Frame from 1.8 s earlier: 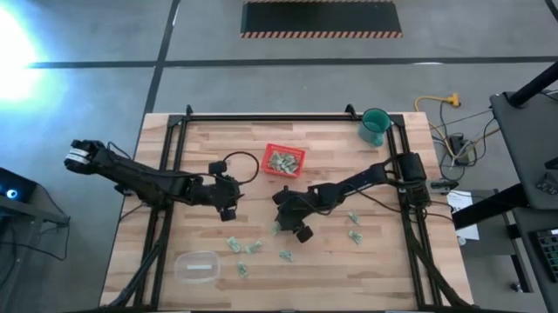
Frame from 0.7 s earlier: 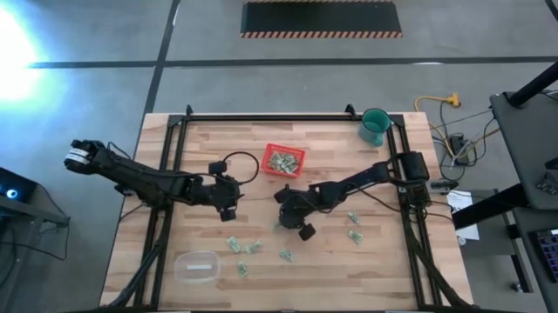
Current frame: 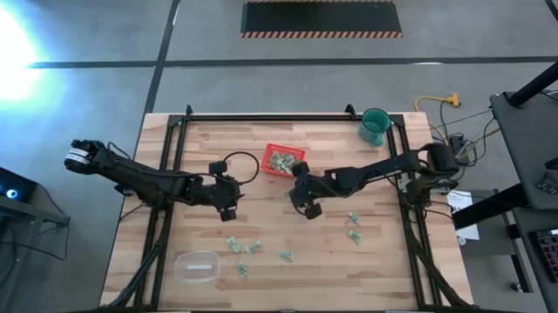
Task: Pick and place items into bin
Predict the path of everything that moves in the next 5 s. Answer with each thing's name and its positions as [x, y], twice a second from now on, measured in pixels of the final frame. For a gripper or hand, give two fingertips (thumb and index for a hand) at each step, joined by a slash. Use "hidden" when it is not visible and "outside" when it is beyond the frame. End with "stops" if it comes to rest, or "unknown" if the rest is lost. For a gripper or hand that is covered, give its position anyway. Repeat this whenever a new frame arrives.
green wrapped candy: [289, 195] [290, 169] stops
robot's left gripper: [242, 185]/[244, 193] [244, 184]/[246, 193] [245, 184]/[246, 193] [245, 184]/[246, 193] [250, 199]/[250, 207] [254, 215]/[254, 223] [257, 242]/[257, 251] [257, 240]/[257, 249] [254, 242]/[255, 250] [255, 244]/[255, 247] [262, 238]/[262, 238]
robot's right gripper: [291, 192]/[291, 191] [291, 160]/[291, 159] [292, 157]/[292, 156] [293, 159]/[293, 155] [294, 166]/[294, 157] [308, 178]/[307, 170] [316, 177]/[316, 169] stops

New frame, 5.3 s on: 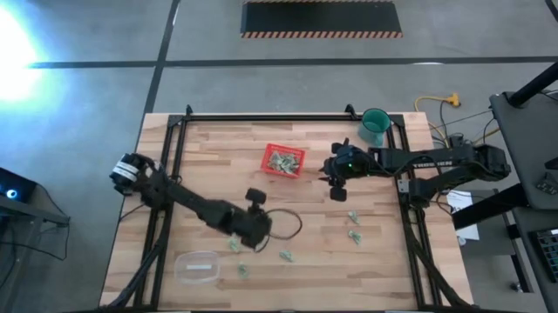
hand on the right: outside outside outside outside outside outside outside outside outside [55, 223]/[68, 214] [104, 158]/[115, 156]
robot's left gripper: [268, 215]/[268, 216] [270, 163]/[270, 164] [276, 151]/[276, 151] [280, 151]/[280, 152] [281, 150]/[281, 156] [274, 162]/[275, 169] [263, 177]/[263, 185] stops
robot's right gripper: [319, 178]/[319, 172] [323, 185]/[324, 180] [323, 189]/[324, 184] [323, 188]/[323, 184] [323, 188]/[323, 184] [329, 200]/[330, 196] [341, 212]/[342, 209] [354, 219]/[356, 216] [355, 225]/[357, 221] [352, 221]/[358, 213] [354, 221]/[360, 213]

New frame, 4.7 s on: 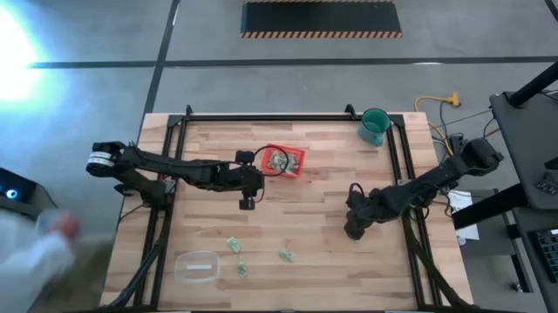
green wrapped candy: hidden hidden hidden hidden [319, 183] [307, 169] [298, 158] [293, 156] [288, 157] stops
hand on the right: [55, 223]/[68, 214] [137, 116]/[146, 118] [168, 34]/[175, 39] outside outside outside outside outside outside outside outside
robot's left gripper: [262, 176]/[263, 183] [263, 176]/[263, 183] [263, 176]/[263, 183] [263, 176]/[263, 183] [252, 181]/[252, 188] [242, 196]/[243, 203] [239, 203]/[240, 210] [240, 201]/[242, 209] [240, 202]/[242, 209] [241, 202]/[243, 209] [242, 210]/[242, 217]
robot's right gripper: [353, 221]/[359, 213] [354, 221]/[360, 214] [354, 213]/[355, 211] [341, 195]/[341, 195] [318, 187]/[318, 186] [310, 169]/[310, 168] [298, 158]/[298, 158] [296, 156]/[296, 155] [286, 156]/[286, 155] [287, 158]/[288, 154] [297, 161]/[298, 153]

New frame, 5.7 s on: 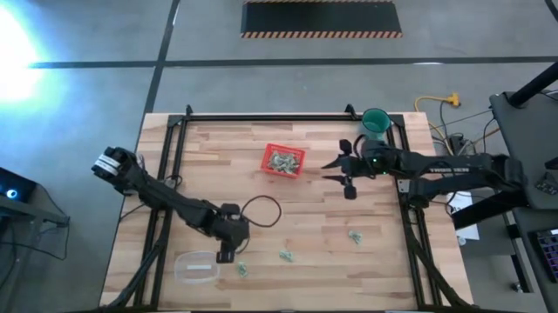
robot's left gripper: [240, 237]/[240, 244] [235, 240]/[235, 248] [235, 241]/[234, 249] [234, 242]/[233, 248] [234, 242]/[234, 243] [253, 210]/[253, 210] [263, 174]/[263, 174] [276, 155]/[276, 156] [276, 149]/[276, 150] [278, 146]/[278, 151] [275, 166]/[275, 173]
robot's right gripper: [322, 176]/[321, 169] [325, 176]/[325, 169] [325, 176]/[324, 170] [325, 175]/[324, 171] [325, 175]/[324, 171] [325, 175]/[324, 171] [326, 178]/[326, 175] [329, 184]/[329, 181] [330, 185]/[330, 182] [330, 185]/[330, 182] [328, 200]/[328, 197]

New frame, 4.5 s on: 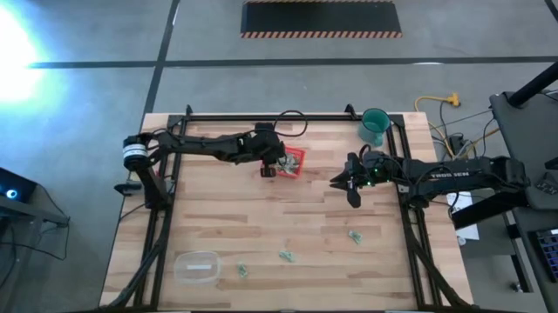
green wrapped candy: [355, 237] [355, 237] [355, 237] [355, 237] [355, 237] [355, 237] [355, 237] [354, 236] [352, 233] [350, 229] [337, 199]
robot's left gripper: [278, 146]/[278, 151] [275, 166]/[275, 173] [264, 201]/[262, 207] [258, 202]/[257, 208] stops
robot's right gripper: [330, 185]/[330, 182] [328, 200]/[328, 197] [338, 227]/[337, 223] [350, 240]/[350, 237] [352, 250]/[352, 247] [353, 241]/[354, 238] [354, 236]/[356, 228] [352, 236]/[355, 227] [353, 233]/[354, 228] [347, 227]/[347, 226] [336, 199]/[336, 198]

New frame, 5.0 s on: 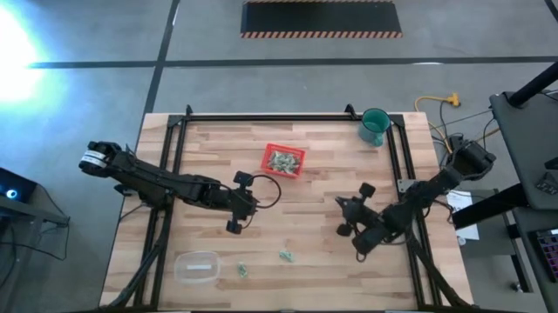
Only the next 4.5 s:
green wrapped candy: [337, 199] [314, 178] [306, 160] [298, 149] [290, 149] [287, 154] stops
robot's left gripper: [259, 202]/[258, 209] [259, 202]/[258, 209] [258, 206]/[257, 212] [263, 209]/[262, 215] [263, 209]/[262, 216] [263, 209]/[262, 216] [261, 220]/[260, 227] [255, 240]/[254, 247] [248, 266]/[246, 273] [251, 273]/[249, 280]
robot's right gripper: [336, 199]/[336, 198] [316, 178]/[316, 178] [305, 159]/[306, 159] [298, 149]/[298, 149] [287, 149]/[287, 148] [287, 152]/[289, 147] [300, 158]/[301, 150] [318, 178]/[318, 171] [323, 180]/[323, 173] [323, 181]/[323, 175]

